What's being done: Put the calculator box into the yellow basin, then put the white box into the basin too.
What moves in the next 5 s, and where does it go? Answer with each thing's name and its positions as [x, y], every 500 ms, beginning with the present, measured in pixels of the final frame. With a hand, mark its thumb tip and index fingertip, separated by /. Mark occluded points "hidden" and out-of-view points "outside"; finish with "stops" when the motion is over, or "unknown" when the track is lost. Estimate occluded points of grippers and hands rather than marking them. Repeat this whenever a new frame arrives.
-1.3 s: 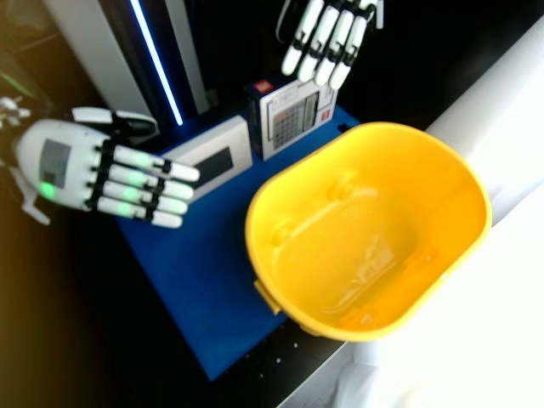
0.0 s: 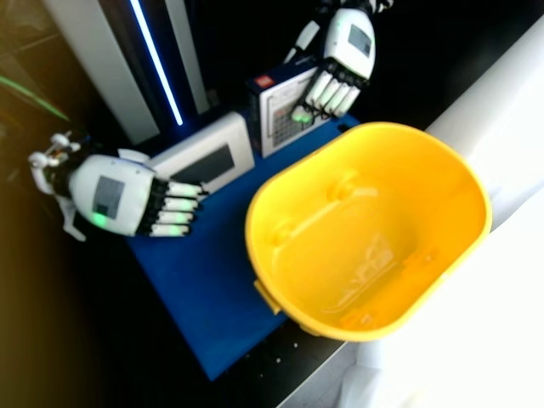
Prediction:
calculator box: [290, 110] [309, 73] [328, 36] [375, 71] [396, 138] [392, 215] [399, 228] [397, 235] [396, 243] stops
white box with gray rectangle: [201, 163] [199, 145] [196, 127] [199, 127] [201, 127] [203, 126] [202, 116] [196, 92] [189, 69] [172, 51] [165, 44]
left robot hand: [165, 167]/[207, 193] [161, 150]/[204, 173] [156, 134]/[201, 152] [160, 135]/[205, 152] [162, 136]/[208, 152] [164, 136]/[209, 153] [160, 129]/[209, 145] [146, 113]/[206, 125] [133, 96]/[202, 104] [111, 77]/[186, 88] [99, 67]/[179, 84]
right robot hand: [285, 63]/[295, 117] [295, 35]/[318, 69] [304, 7]/[342, 20] [364, 37]/[410, 57] [394, 98]/[437, 130] [390, 173]/[429, 223] [394, 190]/[448, 247] outside outside outside outside

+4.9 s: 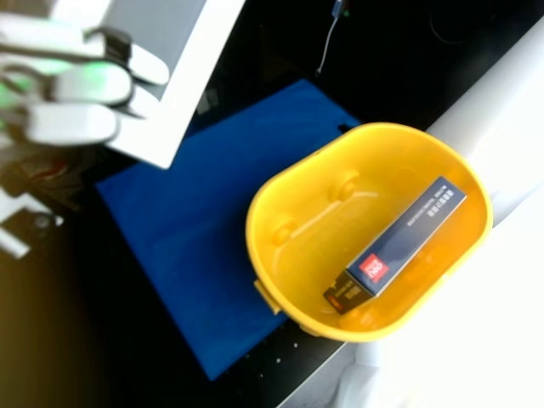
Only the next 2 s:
white box with gray rectangle: [153, 39] [212, 65] [295, 85] [330, 111] [335, 134]
left robot hand: [89, 59]/[167, 76] [140, 98]/[227, 113] [235, 119]/[309, 132] [290, 135]/[371, 141] [319, 140]/[430, 143]

